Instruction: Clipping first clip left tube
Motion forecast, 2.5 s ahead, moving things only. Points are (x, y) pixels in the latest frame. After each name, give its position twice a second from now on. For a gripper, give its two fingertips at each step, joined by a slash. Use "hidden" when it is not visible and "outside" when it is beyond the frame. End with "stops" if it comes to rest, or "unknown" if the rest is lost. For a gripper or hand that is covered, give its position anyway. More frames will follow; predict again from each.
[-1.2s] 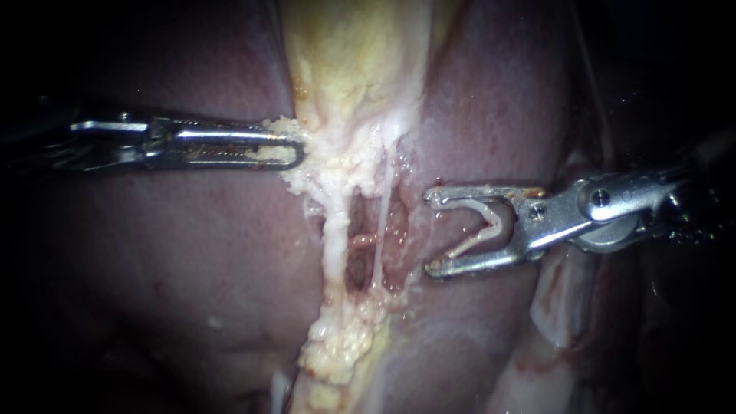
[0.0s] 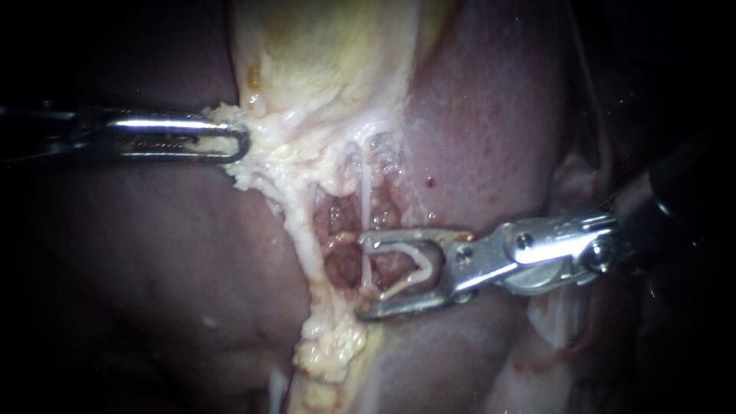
white surgical clip: (401, 270) (383, 277) (378, 283) (343, 296) (316, 316) (309, 336)
right gripper: (362, 240)/(358, 315) (346, 253)/(342, 319) (343, 259)/(347, 322) (314, 265)/(306, 336) (272, 292)/(279, 358) (260, 316)/(270, 378)

